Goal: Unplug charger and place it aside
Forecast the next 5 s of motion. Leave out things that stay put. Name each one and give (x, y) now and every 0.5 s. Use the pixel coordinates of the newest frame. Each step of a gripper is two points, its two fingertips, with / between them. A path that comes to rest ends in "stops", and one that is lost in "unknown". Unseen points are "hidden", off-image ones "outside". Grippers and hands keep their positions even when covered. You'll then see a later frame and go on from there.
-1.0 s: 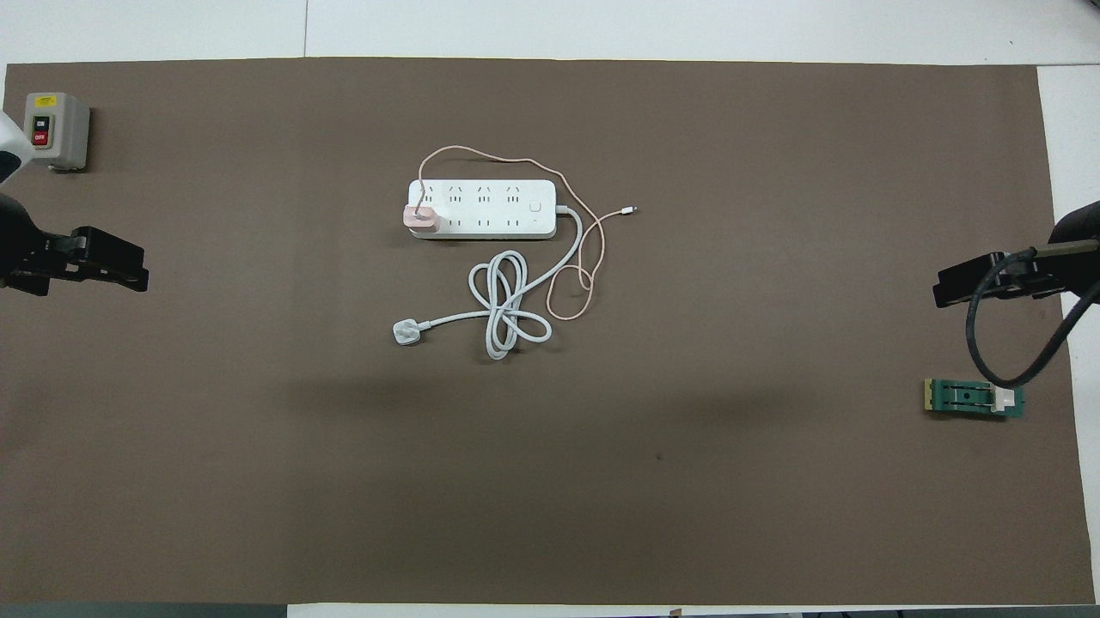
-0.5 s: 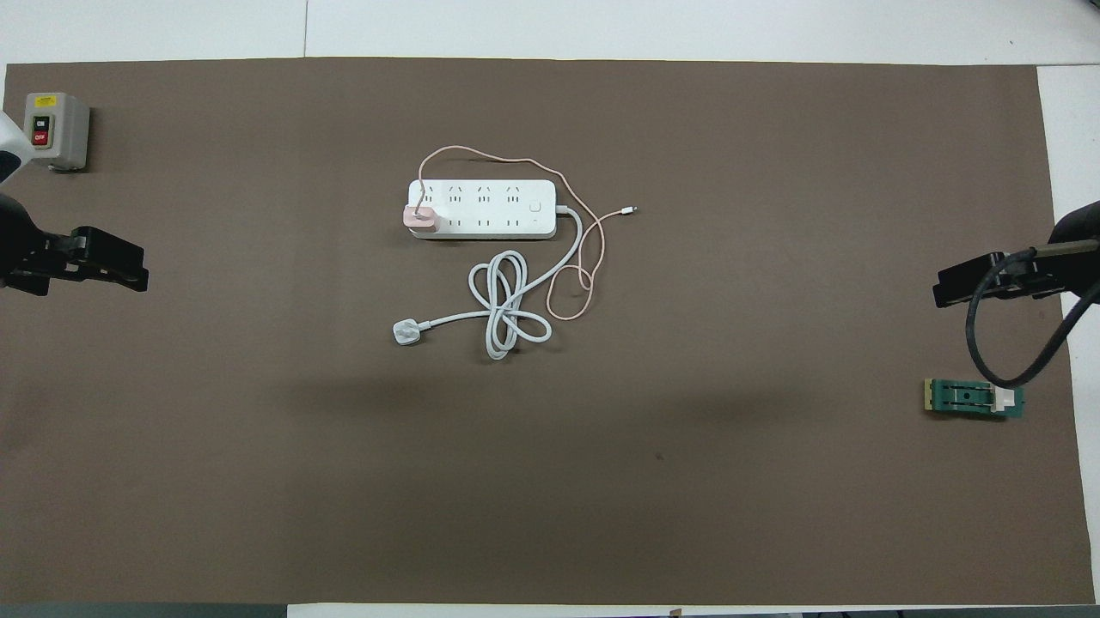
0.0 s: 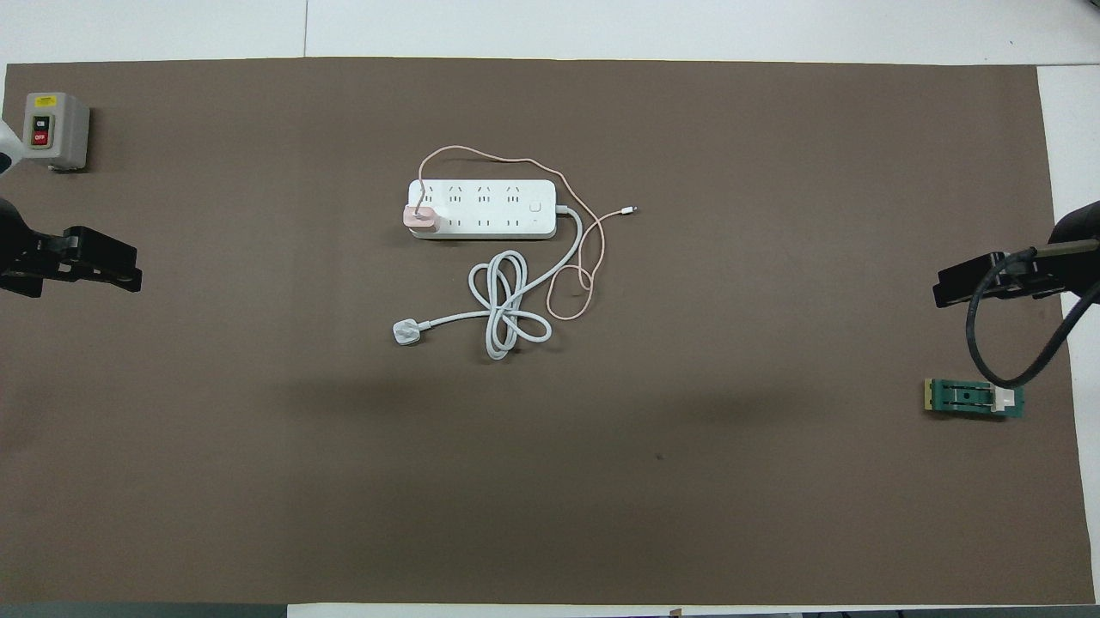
pink charger with cable: (419, 216) (419, 216) (419, 216) (419, 216) (419, 216) (419, 216) (419, 216) (419, 216) (419, 216) (419, 216) (385, 213)
robot's left gripper: (125, 277)/(30, 291) (180, 250)/(99, 294) (258, 198)/(220, 260) (319, 175)/(310, 237) (386, 189)/(387, 248) (408, 191)/(410, 250) (414, 195)/(416, 251) (417, 210)/(418, 229) (417, 211)/(418, 229) (417, 210)/(417, 228) (390, 197)/(391, 216)
robot's right gripper: (1034, 286)/(944, 294) (1019, 291)/(928, 293) (831, 299)/(756, 269) (669, 287)/(626, 229) (548, 263)/(532, 201) (523, 246)/(513, 188) (521, 240)/(512, 183) stops

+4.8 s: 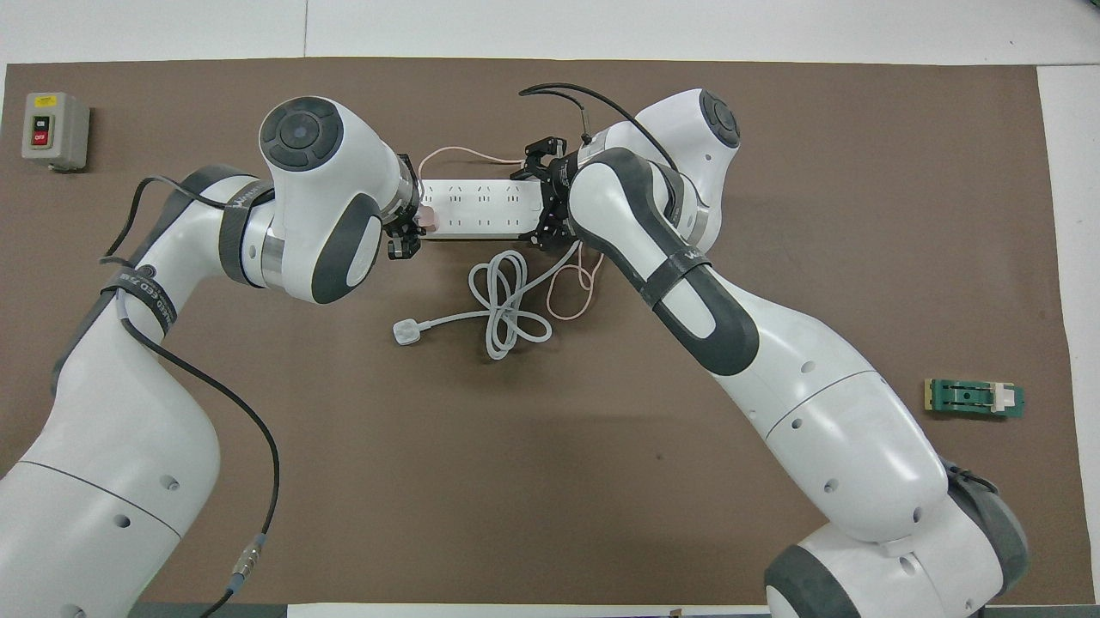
pink charger with cable: (419, 216) (322, 208) (217, 218) (128, 247) (124, 261) (153, 272) (185, 290) (174, 293) stops
robot's left gripper: (406, 202)/(408, 220) (332, 197)/(331, 216) (192, 216)/(184, 236) (92, 246)/(81, 266) (152, 256)/(141, 275) (146, 251)/(128, 279) (127, 224)/(75, 280) (134, 226)/(60, 265) (98, 275)/(4, 294) (106, 278)/(11, 290) (120, 280)/(24, 288)
robot's right gripper: (524, 234)/(516, 181) (524, 234)/(516, 181) (524, 234)/(516, 181) (526, 227)/(516, 169) (590, 198)/(577, 131) (744, 202)/(712, 128) (889, 226)/(826, 169) (1019, 219)/(927, 208) (1062, 269)/(964, 273) (1046, 286)/(950, 291) (1050, 285)/(952, 290)

